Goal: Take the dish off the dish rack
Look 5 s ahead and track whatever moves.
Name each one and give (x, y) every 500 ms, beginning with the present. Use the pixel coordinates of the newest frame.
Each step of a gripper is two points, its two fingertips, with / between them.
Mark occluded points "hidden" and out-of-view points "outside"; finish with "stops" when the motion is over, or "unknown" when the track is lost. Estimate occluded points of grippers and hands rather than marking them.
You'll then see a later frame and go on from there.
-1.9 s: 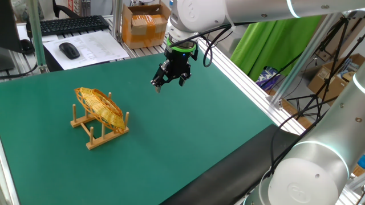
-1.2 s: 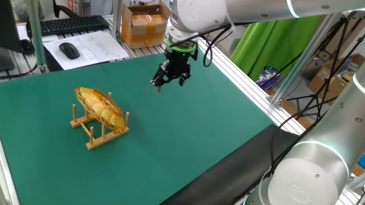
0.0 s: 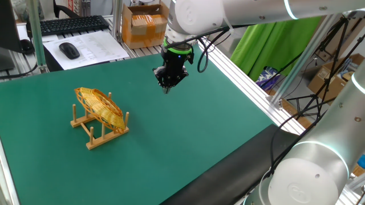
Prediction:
gripper: (163, 93)/(166, 92) (160, 90)/(160, 90) (153, 91)/(153, 91) (146, 94)/(146, 94) (140, 100)/(140, 100) (138, 103)/(138, 103) (137, 103)/(137, 103) (137, 102)/(137, 102) (137, 102)/(137, 102) (132, 102)/(134, 102) (113, 101)/(126, 101)

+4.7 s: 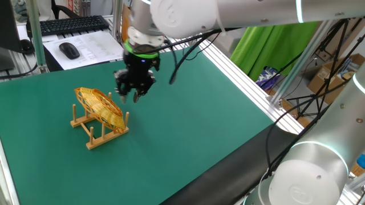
gripper: (121, 101)/(129, 101) (100, 98)/(121, 100) (84, 99)/(111, 102) (76, 100)/(104, 103) (75, 102)/(103, 105) (73, 106)/(100, 109) (73, 107)/(100, 109) (73, 107)/(100, 109) (73, 108)/(100, 108) (73, 109)/(100, 107) (76, 110)/(97, 108)

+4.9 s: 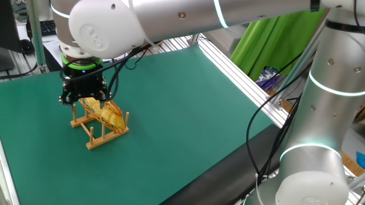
yellow wicker dish: (100, 108) (100, 108) (100, 108) (100, 108) (101, 108) (102, 108) (106, 107) (110, 104) (115, 102) stops
wooden dish rack: (100, 122) (100, 122) (100, 122) (100, 122) (100, 122) (100, 122) (100, 122) (101, 119) (103, 116) (104, 114) (98, 113)
gripper: (73, 109)/(100, 107) (76, 110)/(97, 108) (73, 107)/(99, 104) (68, 101)/(97, 97) (70, 100)/(101, 94) (75, 98)/(106, 91) (81, 95)/(111, 88) (89, 89)/(117, 81) (99, 84)/(120, 76) (102, 83)/(119, 78) (107, 82)/(117, 79)

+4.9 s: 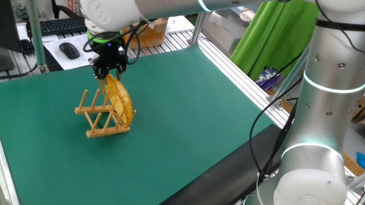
yellow wicker dish: (119, 100) (100, 100) (104, 98) (107, 95) (108, 93) (110, 92) (113, 92) (115, 91) (121, 94) (128, 99) (128, 99)
wooden dish rack: (105, 114) (68, 110) (68, 110) (67, 111) (63, 112) (59, 115) (55, 117) (52, 119) stops
gripper: (106, 83)/(117, 79) (112, 79)/(115, 78) (114, 78)/(115, 78) (117, 75)/(118, 74) (117, 72)/(119, 71) (118, 69)/(120, 69) (119, 69)/(121, 68) (124, 71)/(126, 70) (125, 72)/(128, 71) (121, 74)/(131, 69) (122, 73)/(128, 71)

